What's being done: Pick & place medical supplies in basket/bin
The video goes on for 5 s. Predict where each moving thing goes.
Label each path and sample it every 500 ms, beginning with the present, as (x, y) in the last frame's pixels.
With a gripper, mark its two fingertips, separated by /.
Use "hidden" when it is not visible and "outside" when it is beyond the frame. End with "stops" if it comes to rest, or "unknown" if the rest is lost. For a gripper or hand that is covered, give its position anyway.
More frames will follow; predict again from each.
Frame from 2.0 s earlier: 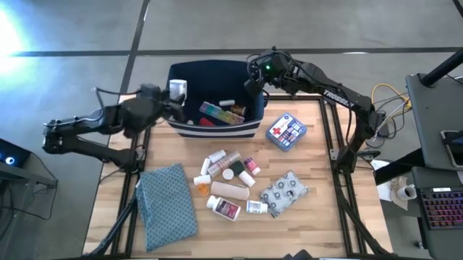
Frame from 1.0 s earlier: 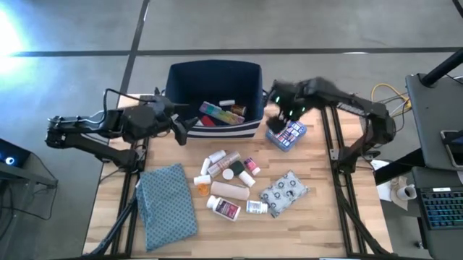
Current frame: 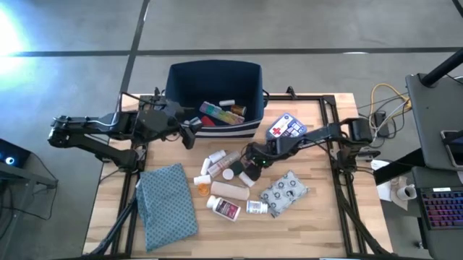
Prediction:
small pink bottle: (252, 166) (249, 138) (247, 111) (228, 113) (216, 121) stops
orange pill bottle: (203, 189) (203, 189) (203, 189) (203, 189) (203, 189) (203, 189) (203, 189) (203, 188) (199, 185) (188, 164) (187, 110)
robot's left gripper: (195, 110)/(204, 122) (194, 112)/(203, 124) (194, 108)/(203, 120) (180, 109)/(190, 120) (174, 148)/(179, 161) (181, 171)/(181, 185) (199, 179)/(198, 193) (205, 180)/(205, 193) (202, 183)/(202, 190) (192, 164)/(194, 172) (183, 97)/(189, 103)
robot's right gripper: (251, 170)/(257, 163) (252, 169)/(256, 165) (252, 111)/(258, 106) (232, 94)/(241, 88) (244, 91)/(254, 80) (256, 104)/(264, 92) (257, 106)/(265, 94) (260, 104)/(267, 92) (263, 99)/(270, 87) (258, 92)/(265, 81) (254, 86)/(260, 76)

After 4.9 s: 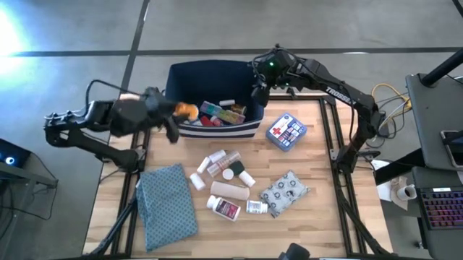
small white pill bottle: (198, 181) (197, 182) (196, 183) (196, 183) (196, 183) (196, 183) hidden hidden (186, 104) (190, 83) (208, 99)
robot's left gripper: (185, 105)/(190, 112) (180, 83)/(191, 92) (168, 119)/(176, 131) (178, 155)/(175, 170) (196, 170)/(190, 183) (203, 177)/(197, 190) (198, 181)/(195, 189) (190, 163)/(190, 171) (180, 87)/(187, 93) (190, 83)/(197, 88) (195, 71)/(204, 82)
robot's right gripper: (253, 87)/(260, 76) (258, 86)/(265, 76) (272, 93)/(281, 84) (273, 95)/(281, 85) (273, 98)/(281, 88) (273, 98)/(281, 88) (273, 98)/(281, 88) (276, 86)/(284, 75) (271, 79)/(278, 66) (283, 98)/(291, 87) (276, 123)/(286, 116)

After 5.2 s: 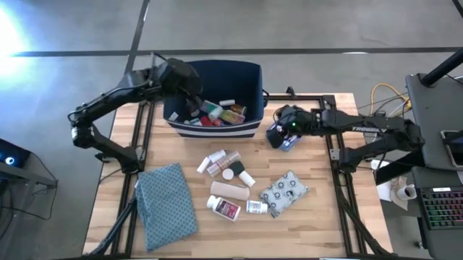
small white pill bottle: (216, 113) (234, 117) (246, 118) (248, 118) (248, 118) (248, 118) (248, 118) (248, 118) hidden hidden hidden
small white pill bottle: (247, 178) (247, 178) (247, 178) (247, 178) hidden (239, 118) (232, 95) (227, 120) stops
robot's left gripper: (193, 78)/(201, 91) (192, 117)/(199, 129) (189, 144)/(196, 155) (183, 152)/(189, 165) (174, 152)/(179, 165) (173, 152)/(179, 164) (176, 155)/(183, 165) (188, 156)/(197, 164) (199, 164)/(206, 173) (201, 164)/(205, 169) (188, 155)/(188, 155)
robot's right gripper: (267, 132)/(275, 124) (258, 156)/(264, 150) (249, 180)/(255, 172) (240, 184)/(248, 177) (242, 176)/(248, 172) (232, 113)/(240, 109) (233, 92)/(244, 86) (239, 98)/(252, 90) (251, 101)/(264, 93) (249, 106)/(261, 99) (249, 110)/(258, 104)

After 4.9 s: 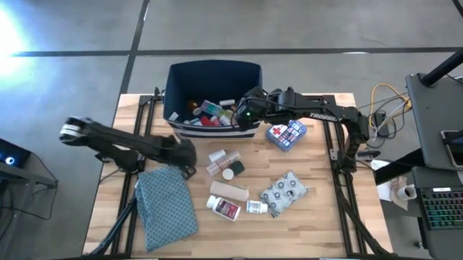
slim white tube: hidden (166, 103) (196, 108) (226, 110) (223, 108) stops
dark green container: (237, 168) (237, 168) (237, 168) (237, 168) (237, 168) (237, 168) hidden hidden (238, 147) (239, 100) (235, 95)
robot's left gripper: (188, 159)/(188, 159) (173, 106)/(174, 107) (184, 91)/(192, 97) (171, 105)/(180, 111) (168, 125)/(175, 130) (176, 137)/(182, 142) (181, 142)/(187, 147) (183, 141)/(189, 146) (184, 140)/(191, 145) (192, 141)/(199, 147) (197, 146)/(205, 152)
robot's right gripper: (248, 110)/(258, 104) (249, 111)/(258, 105) (265, 113)/(276, 106) (268, 147)/(277, 137) (248, 181)/(250, 169) (241, 180)/(238, 167) (239, 176)/(237, 162) (237, 171)/(239, 162) (237, 163)/(240, 156) (237, 94)/(246, 90) (238, 93)/(250, 84)

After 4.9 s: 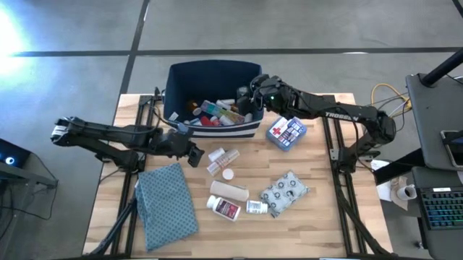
dark green container: (243, 94) (203, 99) (201, 100) stops
white bottle with pale label: (216, 155) (216, 155) (218, 153) (219, 152) (219, 152) (219, 152) hidden hidden (213, 138) (203, 112) (203, 111)
amber bottle with white cap: (228, 174) (228, 174) (235, 177) (242, 179) stops
robot's left gripper: (196, 145)/(204, 152) (203, 150)/(211, 157) (210, 156)/(217, 163) (212, 157)/(217, 163) (211, 156)/(216, 161) (213, 149)/(220, 156) (213, 151)/(219, 158) (211, 154)/(214, 158) (215, 150)/(218, 155) (193, 103)/(198, 106) (191, 92)/(202, 101)
robot's right gripper: (238, 92)/(250, 85) (239, 98)/(253, 87) (238, 101)/(252, 89) (236, 107)/(249, 95) (235, 111)/(248, 99) (236, 112)/(249, 100) (239, 109)/(253, 98) (239, 109)/(253, 98) (238, 107)/(252, 98) (240, 104)/(254, 95) (244, 139)/(254, 127)

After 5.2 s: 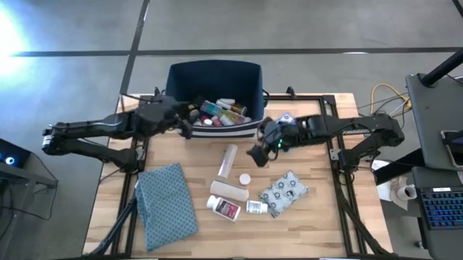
white bottle with pale label: (207, 121) (207, 115) (205, 112) (205, 112) (205, 112) (205, 112) (205, 112) (205, 112) (205, 112) (205, 112) (201, 111)
amber bottle with white cap: (245, 179) (245, 179) hidden hidden hidden hidden hidden hidden hidden (249, 96) (237, 111)
robot's left gripper: (190, 103)/(200, 112) (180, 120)/(188, 128) (181, 122)/(189, 130) stops
robot's right gripper: (247, 152)/(258, 140) (247, 180)/(257, 173) (240, 186)/(250, 177) (237, 187)/(248, 176) (239, 181)/(251, 171) (240, 180)/(250, 170) (241, 181)/(252, 173) (243, 181)/(252, 174) (242, 164)/(248, 160) (244, 104)/(250, 103) (231, 95)/(238, 95)

